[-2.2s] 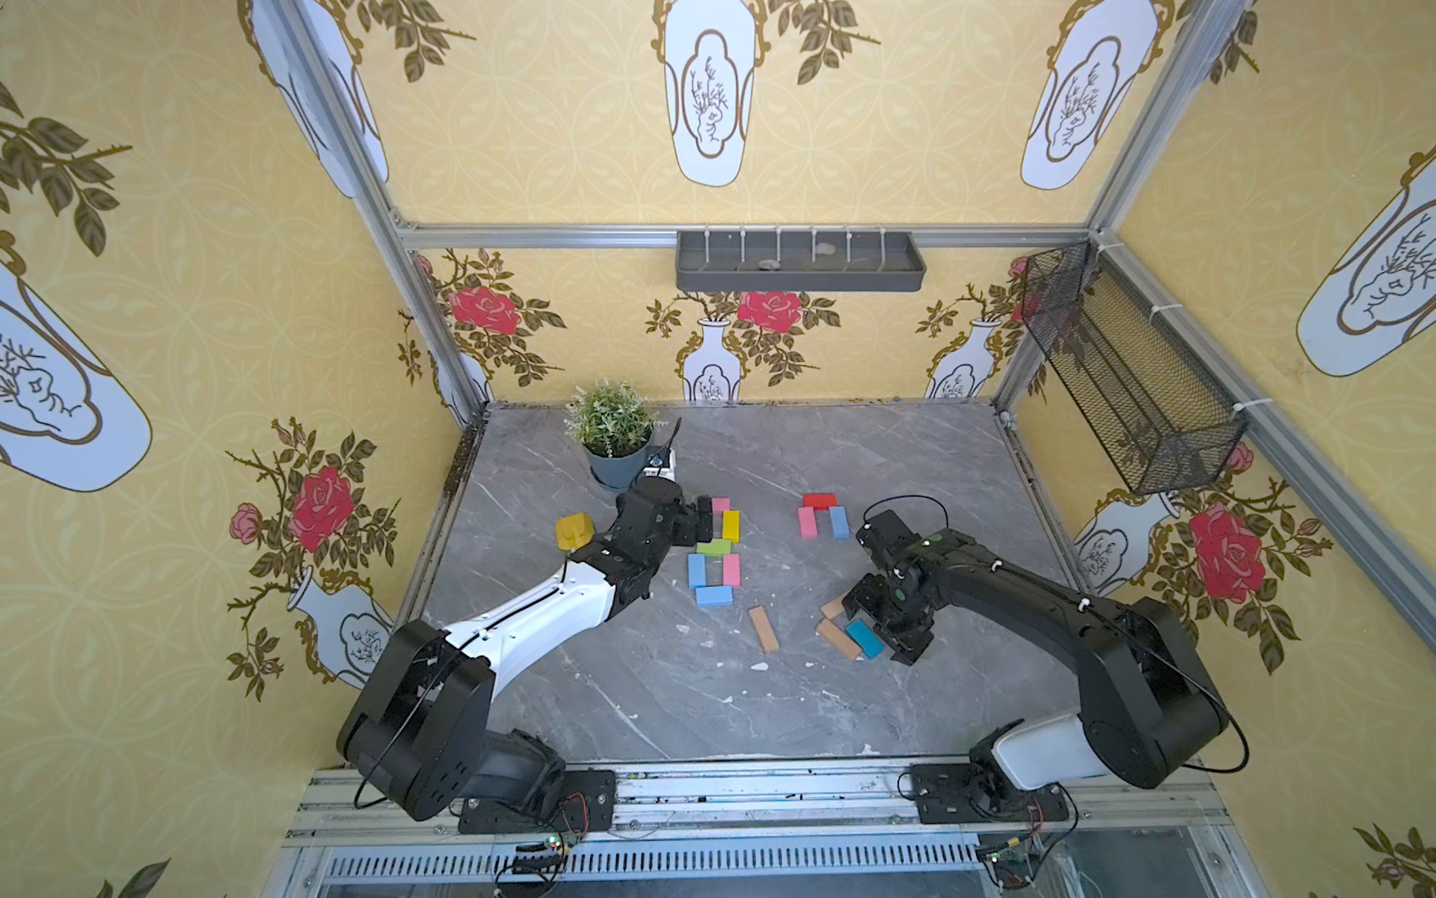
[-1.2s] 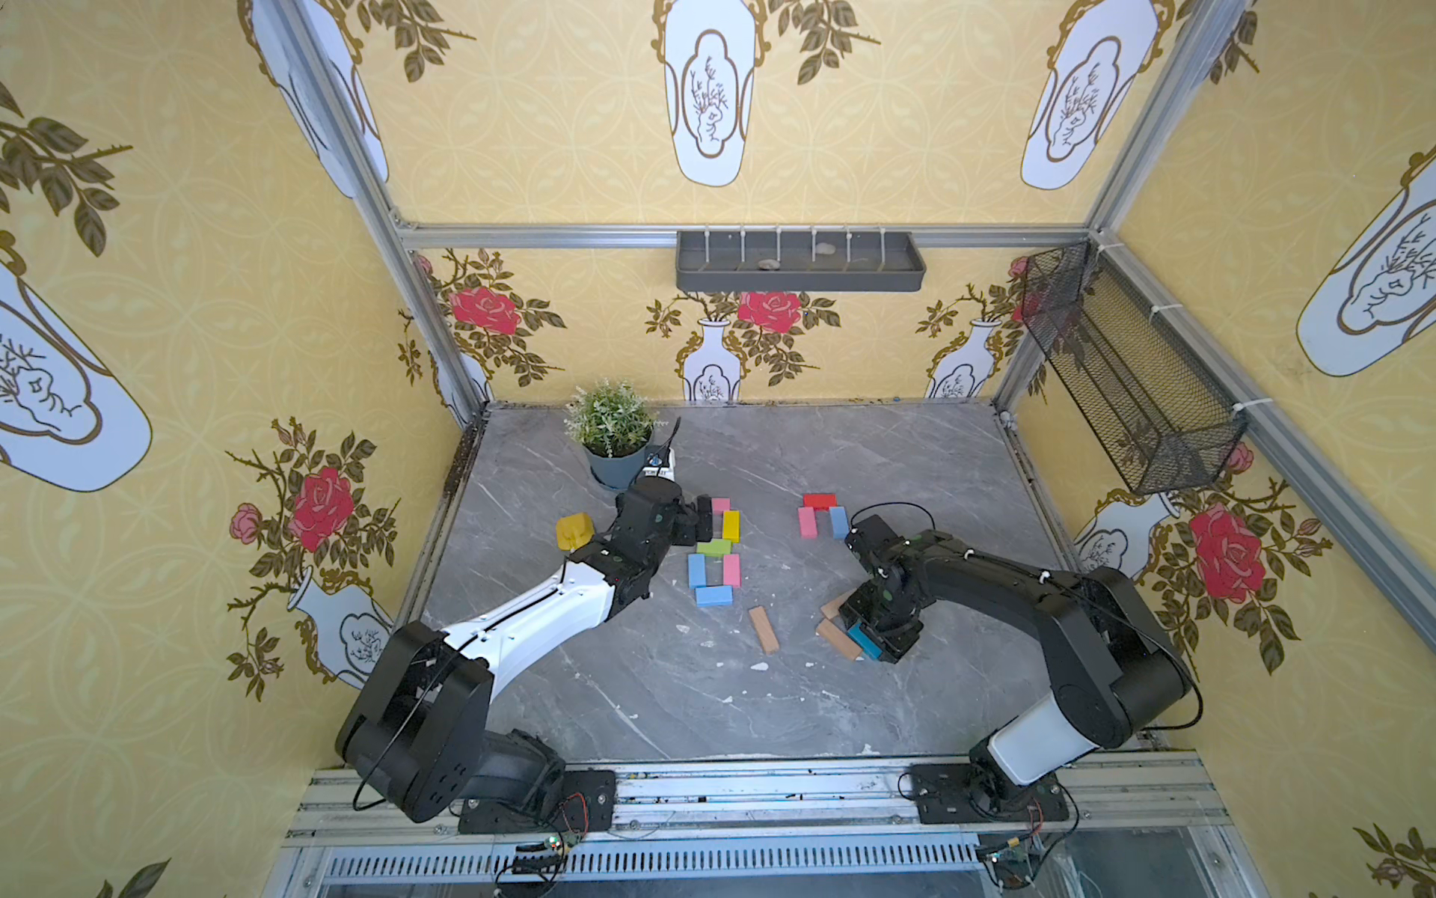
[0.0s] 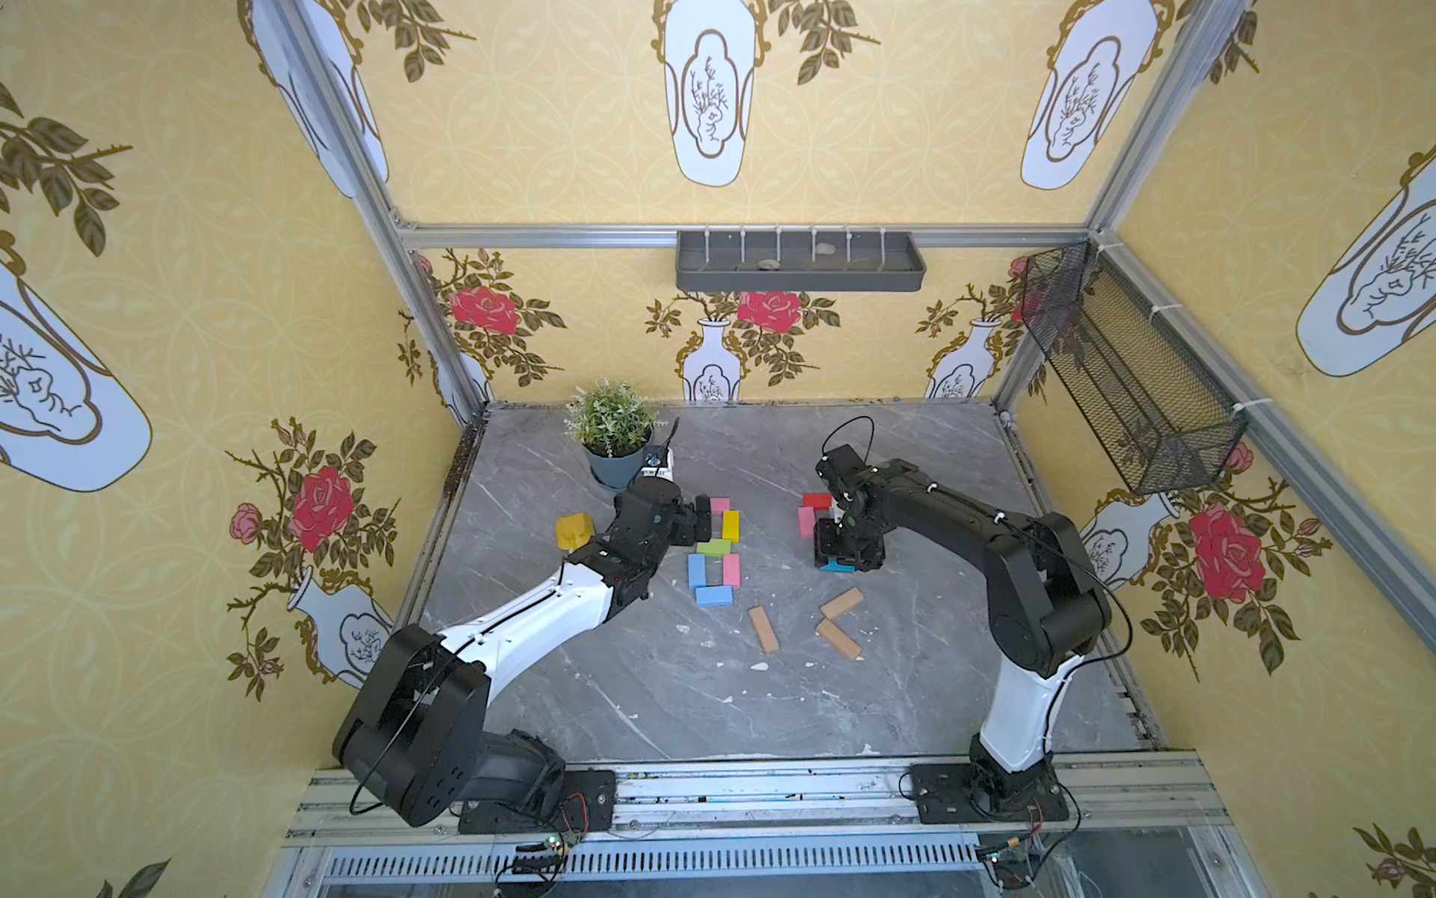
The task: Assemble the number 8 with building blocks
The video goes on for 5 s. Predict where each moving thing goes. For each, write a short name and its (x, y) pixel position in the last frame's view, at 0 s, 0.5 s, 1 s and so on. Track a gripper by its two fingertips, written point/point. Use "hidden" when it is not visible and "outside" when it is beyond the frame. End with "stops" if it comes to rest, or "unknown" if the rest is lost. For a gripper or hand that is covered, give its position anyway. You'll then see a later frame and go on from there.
right gripper: (819, 561)/(864, 566) (814, 561)/(859, 563) (810, 559)/(857, 559) (810, 556)/(857, 556) (810, 554)/(855, 554) (810, 551)/(854, 551) (808, 547)/(853, 547) (807, 545)/(853, 545) (804, 542)/(855, 544) (801, 538)/(857, 543) (792, 529)/(858, 535)

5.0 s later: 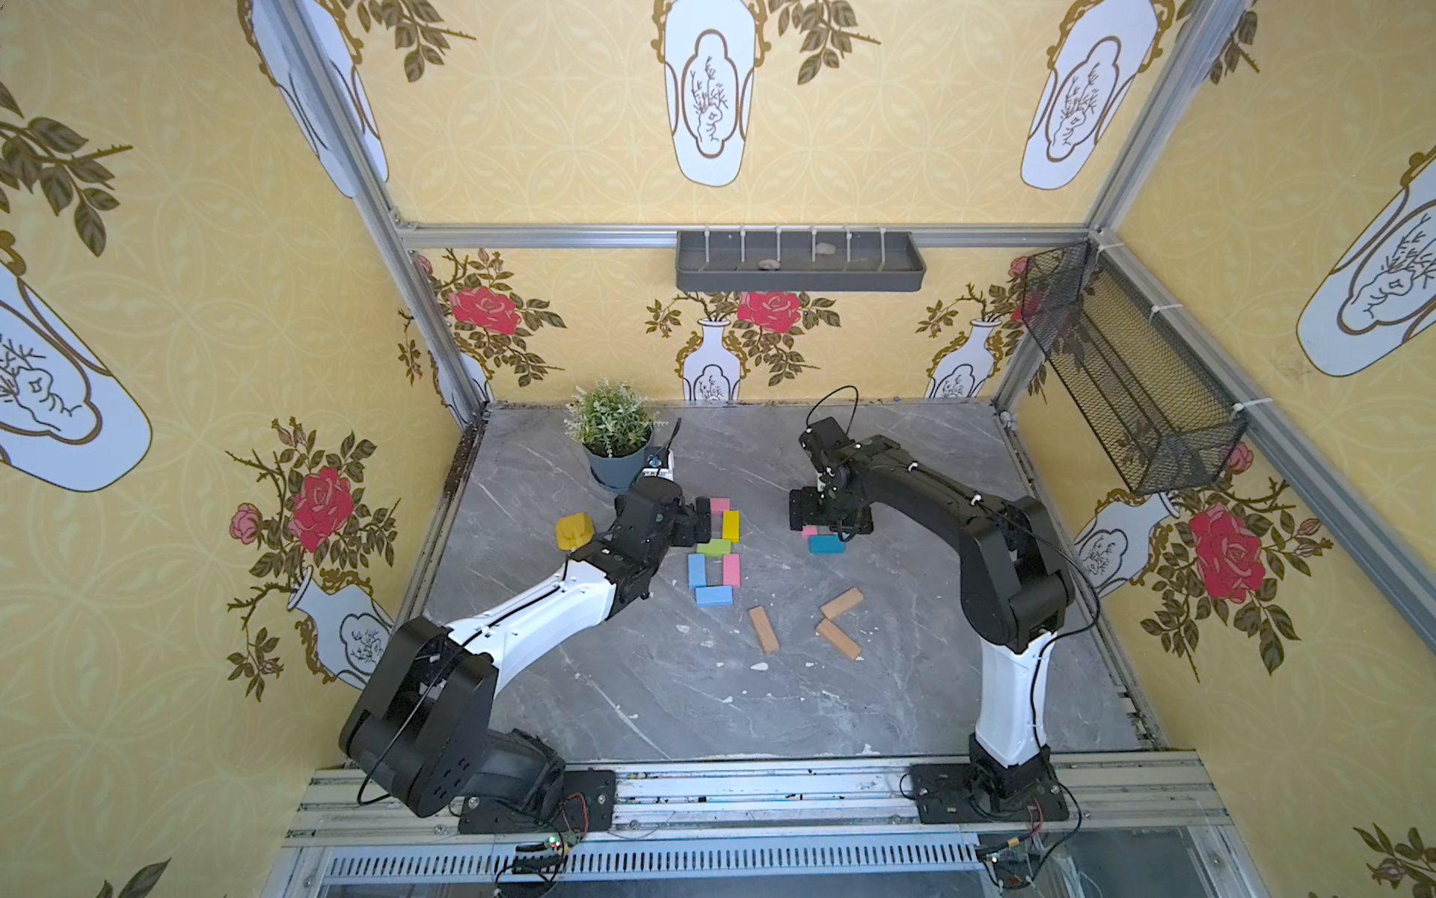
tan wooden block: (763, 629) (763, 629) (763, 629) (763, 629) (764, 629) (777, 625) (812, 607) (817, 600) (817, 595) (817, 584) (817, 579)
right gripper: (794, 525)/(859, 532) (765, 581)/(835, 577) (741, 630)/(800, 621) (744, 638)/(791, 629) (747, 638)/(787, 631) (758, 627)/(798, 624) (792, 601)/(834, 605) (796, 591)/(839, 596) (799, 586)/(839, 591) (799, 575)/(839, 580) (800, 571)/(839, 575)

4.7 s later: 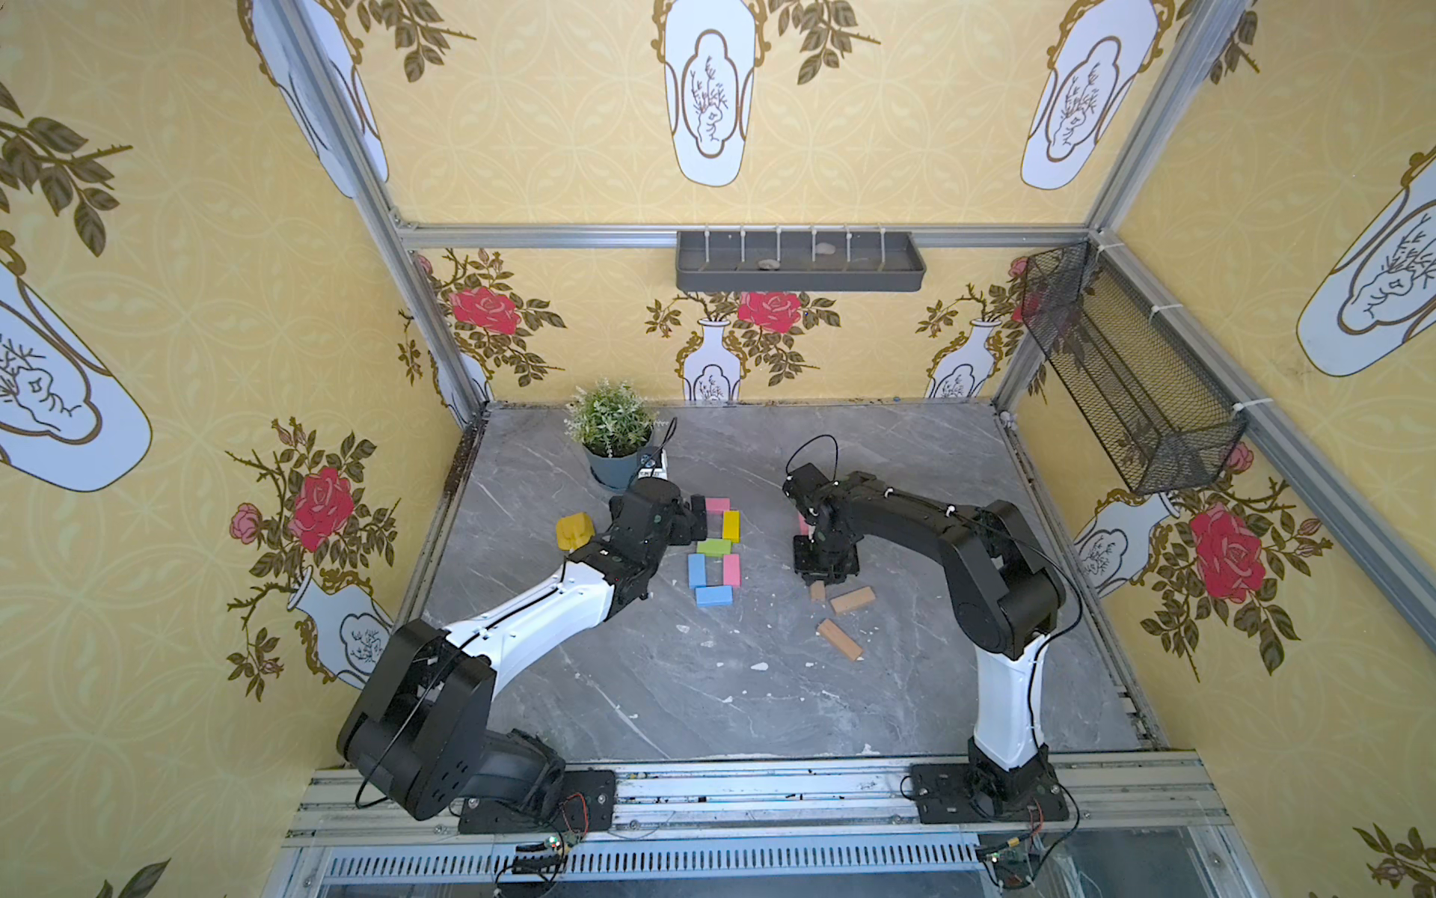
right gripper: (799, 572)/(839, 577) (801, 570)/(839, 572) (801, 568)/(839, 570) (800, 566)/(840, 569) (799, 565)/(841, 569) (807, 563)/(855, 575) (827, 563)/(888, 592) (836, 573)/(895, 612) (836, 583)/(883, 620) (836, 587)/(875, 618) (837, 586)/(873, 611)

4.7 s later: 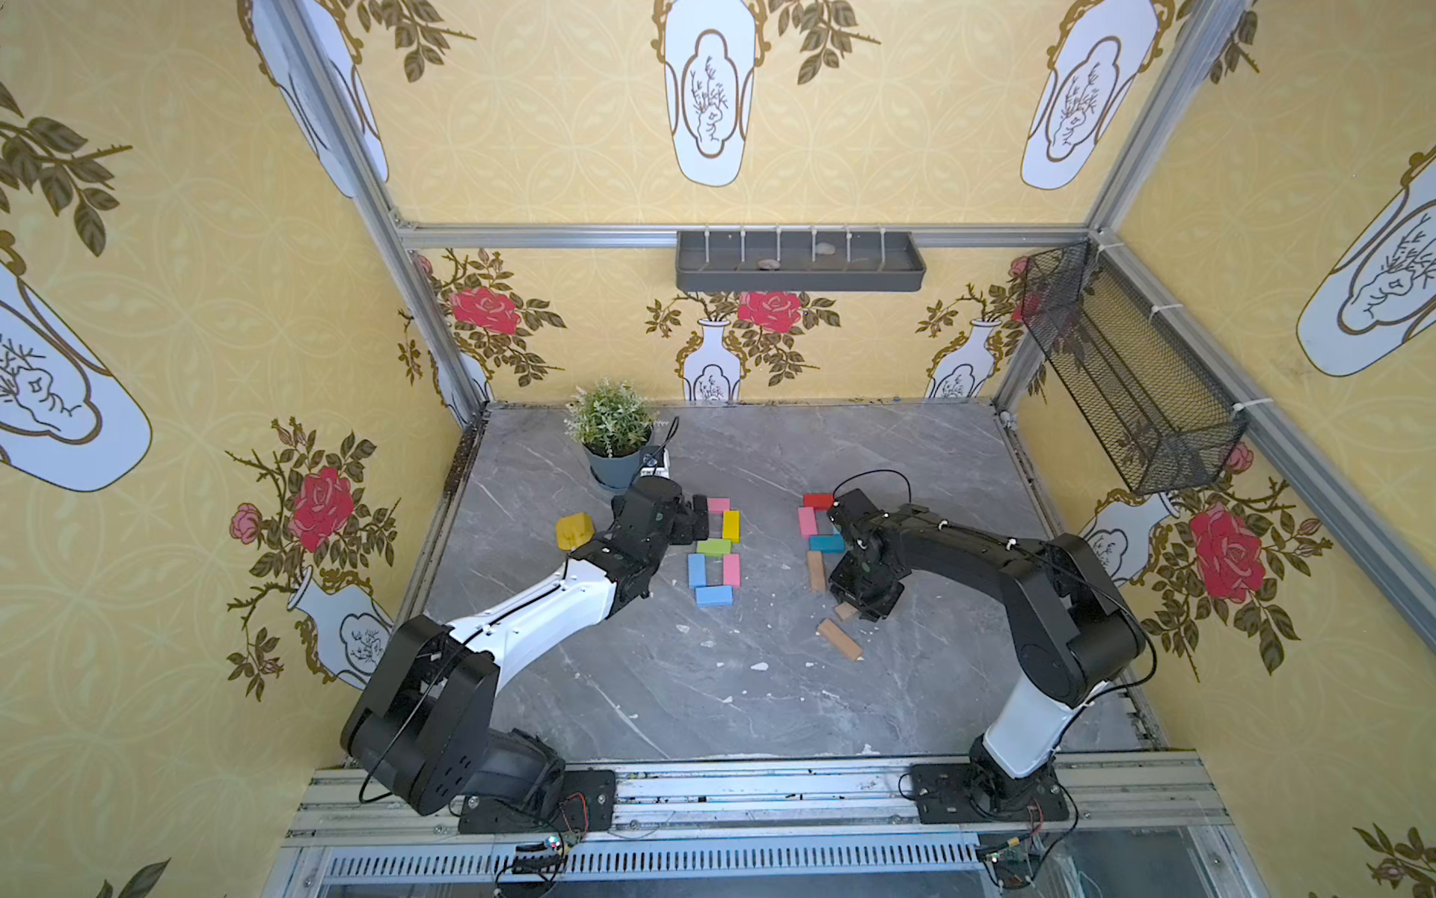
tan wooden block: (855, 602) (853, 594) (852, 586) (851, 579) (852, 579) (853, 577) (850, 572) (850, 570) (850, 570) (850, 570) hidden
right gripper: (837, 588)/(873, 617) (837, 584)/(874, 605) (837, 581)/(874, 593) (837, 577)/(875, 581) (837, 575)/(875, 581) (837, 572)/(875, 579) (835, 568)/(873, 575) (835, 568)/(873, 572) (832, 567)/(880, 576) (832, 570)/(899, 589) (819, 601)/(895, 643)

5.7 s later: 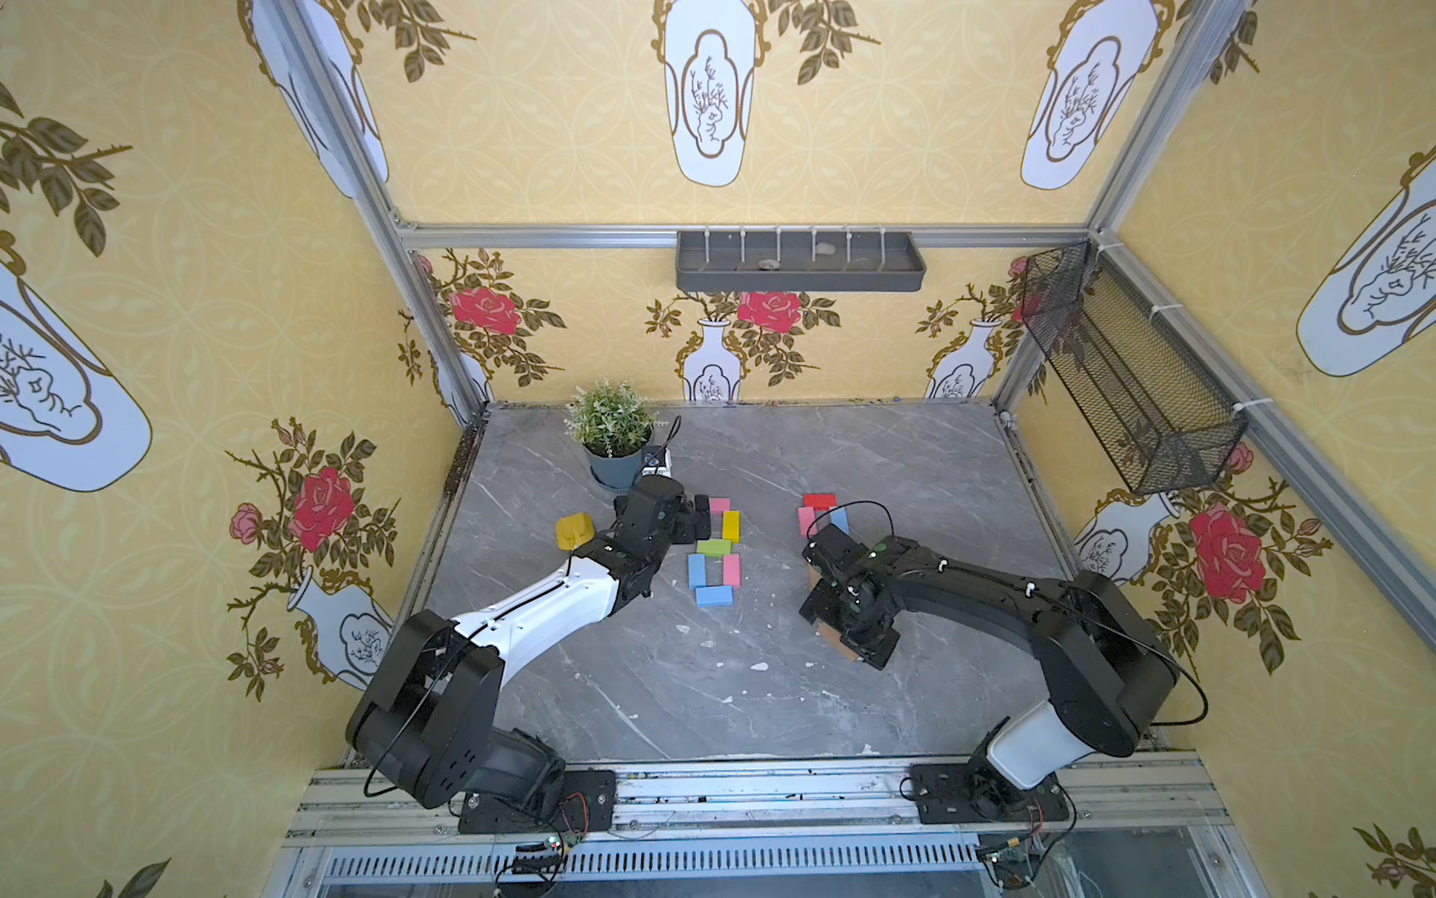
tan wooden block: (839, 640) (839, 640) (840, 636) (844, 604) (845, 607) (843, 604) stops
right gripper: (808, 615)/(875, 665) (810, 620)/(868, 662) (815, 622)/(867, 654) (819, 606)/(873, 613) (821, 610)/(874, 614) (818, 609)/(871, 612) (817, 608)/(868, 610) (818, 605)/(868, 607) stops

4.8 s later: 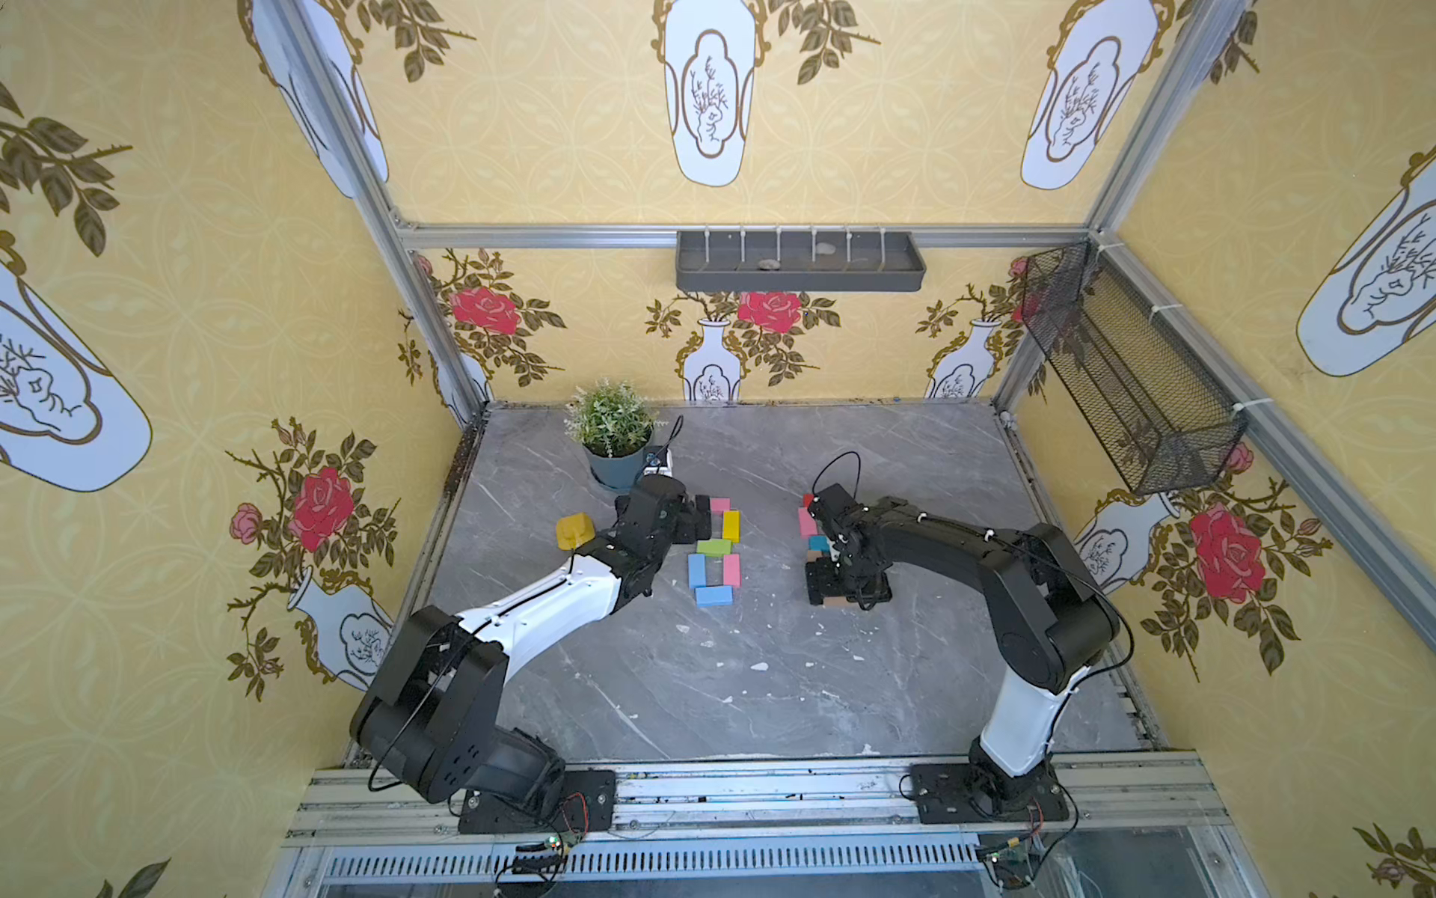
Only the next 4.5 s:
left gripper: (702, 503)/(702, 539) (700, 502)/(700, 538) (689, 501)/(693, 538) (551, 528)/(630, 518) (514, 537)/(590, 523) (509, 537)/(586, 528) (507, 548)/(581, 537) stops
right gripper: (812, 599)/(873, 602) (801, 597)/(869, 594) (795, 585)/(864, 580) (872, 527)/(891, 564) (927, 537)/(940, 577) (915, 543)/(929, 584) (927, 541)/(938, 586) (940, 547)/(949, 593) stops

